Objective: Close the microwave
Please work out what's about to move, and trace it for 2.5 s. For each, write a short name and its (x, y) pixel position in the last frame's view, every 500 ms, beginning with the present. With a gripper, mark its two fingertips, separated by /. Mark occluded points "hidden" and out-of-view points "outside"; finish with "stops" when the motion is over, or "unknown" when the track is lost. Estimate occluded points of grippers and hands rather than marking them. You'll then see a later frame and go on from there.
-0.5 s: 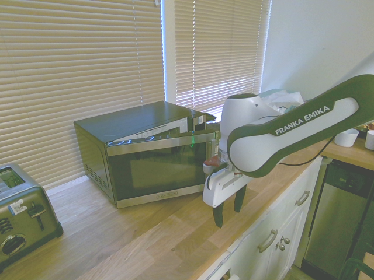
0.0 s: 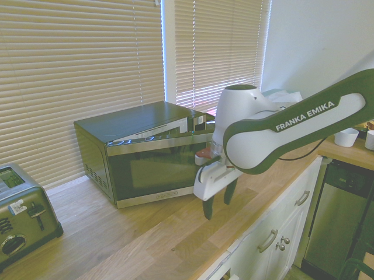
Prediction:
microwave door: (162, 169) (162, 169) (160, 167) (157, 165) (154, 162) (154, 162)
robot gripper: (209, 219)/(227, 204) (185, 187)/(206, 175) (177, 175)/(199, 166) (173, 168)/(195, 161) (168, 161)/(190, 157) (196, 182)/(216, 174)

